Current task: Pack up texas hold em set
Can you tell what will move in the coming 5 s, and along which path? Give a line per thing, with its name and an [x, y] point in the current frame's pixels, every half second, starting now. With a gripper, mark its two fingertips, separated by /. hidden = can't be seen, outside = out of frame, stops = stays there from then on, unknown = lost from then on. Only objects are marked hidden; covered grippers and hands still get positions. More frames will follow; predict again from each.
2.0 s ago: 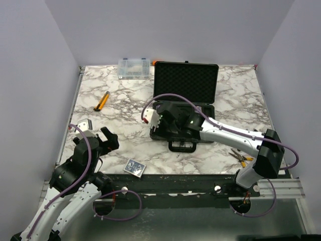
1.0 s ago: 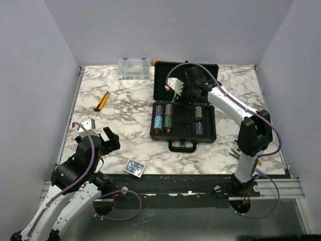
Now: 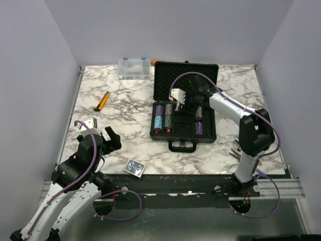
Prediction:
robot's right gripper: [186, 112]/[187, 102] [186, 114]/[186, 103] [185, 115]/[185, 104] [185, 116]/[186, 105] [186, 115]/[187, 104] [186, 117]/[187, 100] [186, 111]/[190, 94] [181, 94]/[195, 83] [181, 95]/[194, 97] [180, 104]/[187, 107] [181, 105]/[184, 106]

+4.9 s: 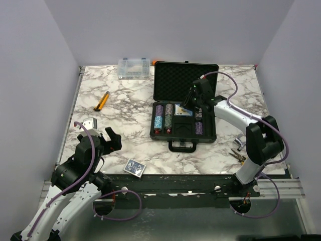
robot's right gripper: [181, 105]/[184, 107] [180, 103]/[183, 104] [181, 105]/[184, 106] [181, 106]/[183, 107] [184, 107]/[186, 108] [185, 108]/[187, 109] [185, 116]/[188, 117] [185, 113]/[191, 115] [176, 112]/[190, 110] [159, 131]/[171, 123] [146, 144]/[156, 133]

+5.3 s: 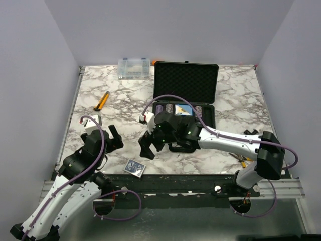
robot's left gripper: [102, 141]/[120, 136] [98, 142]/[115, 136] [94, 143]/[111, 135] stops
robot's right gripper: [140, 155]/[149, 141] [134, 168]/[141, 152] [134, 172]/[142, 157] [132, 175]/[140, 159] [132, 176]/[139, 162] [133, 174]/[139, 163] [138, 165]/[143, 154] [151, 151]/[155, 139] [168, 133]/[172, 122] [180, 129]/[183, 118] [184, 129]/[187, 118]

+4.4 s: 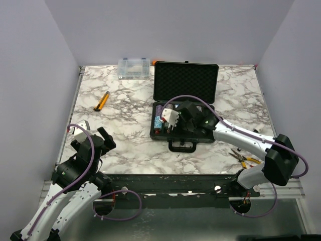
robot's right gripper: [179, 130]/[182, 118] [184, 129]/[187, 118] [185, 133]/[187, 122] [183, 134]/[187, 120] [182, 130]/[188, 113] [166, 103]/[179, 100] [182, 111]/[187, 112] [183, 117]/[187, 118] [178, 120]/[182, 120] [175, 119]/[182, 120] [178, 114]/[190, 115]

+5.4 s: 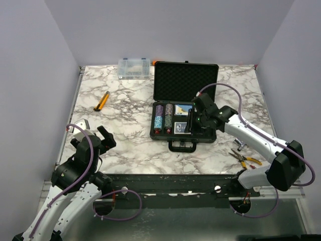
robot's right gripper: [185, 131]/[190, 132] [185, 139]/[188, 140] [186, 139]/[187, 139] [185, 133]/[189, 133] [188, 123]/[199, 124] [188, 122]/[194, 122] [187, 122]/[193, 122] [188, 126]/[192, 127] [188, 127]/[191, 128] [186, 122]/[192, 123] [187, 127]/[190, 127]

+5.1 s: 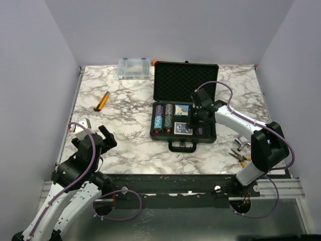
black poker case: [184, 104] [184, 104] [184, 104] [184, 104] [184, 104] [184, 104] [185, 104] [185, 107] [185, 112] [184, 120] [184, 123]
robot's left gripper: [95, 142]/[111, 134] [94, 142]/[111, 134] [95, 141]/[112, 134] [96, 141]/[113, 134] [98, 141]/[116, 135] [130, 134]/[145, 135] [151, 114]/[164, 115] [158, 106]/[170, 107] [156, 103]/[168, 104] [153, 103]/[166, 105] [151, 112]/[164, 114]
robot's right gripper: [186, 127]/[189, 127] [182, 113]/[188, 114] [187, 72]/[194, 74] [216, 60]/[220, 64] [219, 67]/[220, 70] [212, 73]/[213, 76] [210, 78]/[210, 80] [208, 77]/[208, 79] [205, 81]/[205, 84] [206, 86]/[209, 90] [211, 101]/[221, 110]

